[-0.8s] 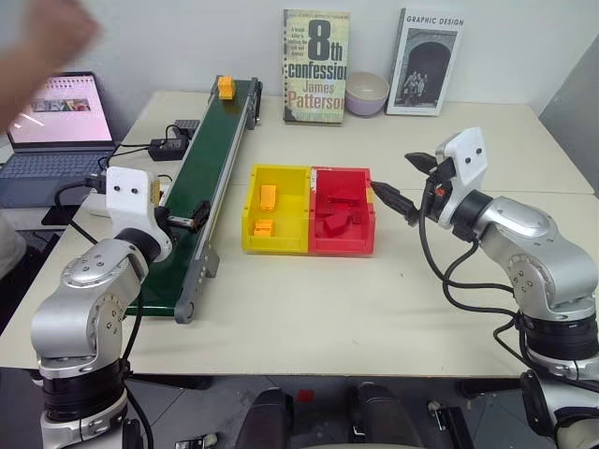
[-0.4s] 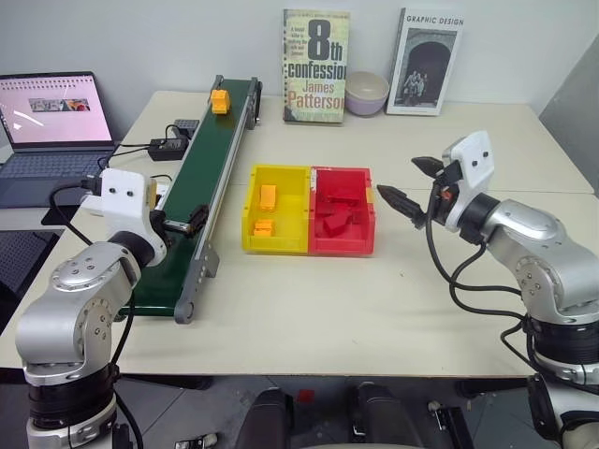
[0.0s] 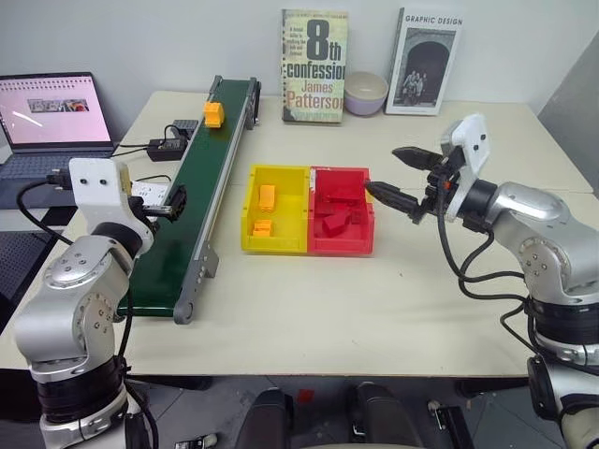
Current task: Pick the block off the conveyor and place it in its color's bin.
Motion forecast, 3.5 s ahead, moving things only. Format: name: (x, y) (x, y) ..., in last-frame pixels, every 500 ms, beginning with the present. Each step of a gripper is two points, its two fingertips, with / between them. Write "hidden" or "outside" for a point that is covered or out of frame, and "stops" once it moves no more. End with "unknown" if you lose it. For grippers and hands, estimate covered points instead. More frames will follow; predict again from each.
yellow toy block: (213, 114) (205, 135) (196, 158) (183, 184) (163, 211) (212, 188) (280, 178) (280, 198)
left gripper: (125, 184)/(182, 187) (124, 187)/(179, 189) (138, 191)/(191, 193) (149, 191)/(198, 194) (148, 204)/(181, 206) (204, 181)/(231, 188) (273, 171)/(299, 184) (277, 166)/(302, 193)
right gripper: (364, 183)/(392, 152) (328, 182)/(345, 140) (321, 196)/(335, 148) (321, 203)/(336, 155) (325, 205)/(340, 157) (333, 208)/(355, 162) (340, 215)/(372, 175) (352, 214)/(389, 175)

